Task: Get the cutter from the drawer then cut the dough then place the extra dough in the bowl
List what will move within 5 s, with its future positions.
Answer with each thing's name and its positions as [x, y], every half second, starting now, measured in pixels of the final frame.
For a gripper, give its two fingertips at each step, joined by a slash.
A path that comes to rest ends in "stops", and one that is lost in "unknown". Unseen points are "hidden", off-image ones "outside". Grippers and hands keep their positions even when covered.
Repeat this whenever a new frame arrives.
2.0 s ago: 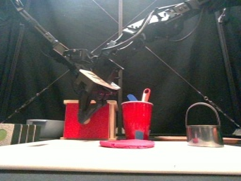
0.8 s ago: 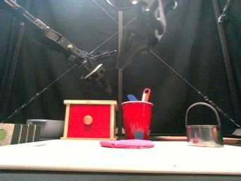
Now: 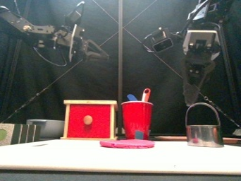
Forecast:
round metal cutter with handle: [204, 129] [204, 129] [167, 110] [140, 108] [131, 116] [130, 122] [126, 123] stops
left gripper: [109, 57]/[108, 59] [104, 43]/[103, 45] [95, 52]/[94, 54] [86, 60]/[85, 62] [68, 87]/[66, 89] [64, 92]/[62, 94] [63, 92]/[61, 94] [64, 91]/[62, 93] [76, 74]/[74, 76] [90, 65]/[88, 68] [99, 69]/[98, 73]
right gripper: [191, 102]/[189, 106] [202, 119]/[202, 118] [170, 102]/[170, 102] [145, 99]/[146, 101] [135, 107]/[136, 107] [135, 112]/[136, 112] [125, 114]/[127, 114] [120, 107]/[120, 114] [127, 65]/[127, 80] [155, 71]/[149, 83] [142, 78]/[137, 89]

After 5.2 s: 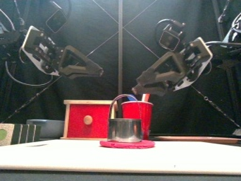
left gripper: [103, 71]/[101, 74] [109, 82]/[107, 87] [112, 97]/[110, 100] [115, 102]/[113, 105] [119, 107]/[117, 110] [121, 112]/[119, 115] [120, 114]/[118, 117] [119, 115]/[117, 118] [119, 117]/[117, 119] [119, 118]/[117, 120] [120, 120]/[118, 122]
right gripper: [137, 80]/[133, 91] [140, 82]/[139, 91] [131, 87]/[133, 96] [130, 93]/[133, 102] [130, 99]/[133, 108] [130, 105]/[133, 113] [131, 111]/[133, 116] [130, 114]/[132, 117] [129, 115]/[132, 118] [129, 116]/[131, 119] [129, 117]/[131, 120]

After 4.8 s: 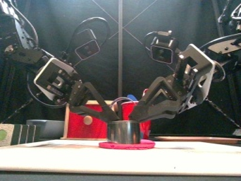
round metal cutter with handle: [124, 126] [124, 127] [124, 128] [123, 129] [123, 129] [127, 128] [128, 126] [126, 121] [122, 121] [114, 127] [112, 126]
flat pink dough: [127, 145] [127, 145] [127, 145] [126, 146] [126, 146] [130, 145] [129, 143] [125, 139] [121, 138] [117, 144] [115, 145]
left gripper: [119, 119]/[117, 121] [120, 121]/[118, 123] [120, 122]/[118, 124] [120, 122]/[118, 125] [120, 122]/[118, 125] [122, 121]/[119, 123] [122, 117]/[120, 120] [123, 110]/[121, 114] [125, 107]/[122, 111] [119, 110]/[116, 114] [102, 113]/[99, 116]
right gripper: [129, 117]/[131, 120] [130, 119]/[132, 122] [129, 121]/[132, 123] [128, 121]/[131, 124] [127, 121]/[130, 124] [127, 118]/[131, 123] [129, 115]/[132, 121] [131, 112]/[134, 118] [130, 107]/[132, 115] [125, 103]/[128, 113] [121, 101]/[125, 110]

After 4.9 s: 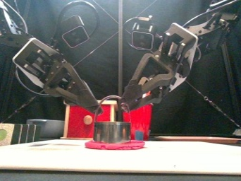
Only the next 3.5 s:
round metal cutter with handle: [112, 126] [113, 127] [121, 127] [118, 124] [111, 124] [108, 126] stops
flat pink dough: [114, 145] [115, 145] [124, 145] [119, 143] [112, 143] [111, 145] stops
left gripper: [103, 111]/[100, 114] [99, 122]/[96, 125] [105, 122]/[102, 125] [103, 117]/[99, 120] [102, 112]/[98, 115] [93, 118]/[89, 121] [86, 126]/[82, 129] [88, 130]/[84, 134]
right gripper: [121, 101]/[125, 110] [119, 98]/[124, 108] [115, 93]/[120, 104] [113, 91]/[118, 103] [113, 92]/[117, 104] [113, 93]/[117, 105] [113, 94]/[118, 106] [113, 94]/[118, 107]

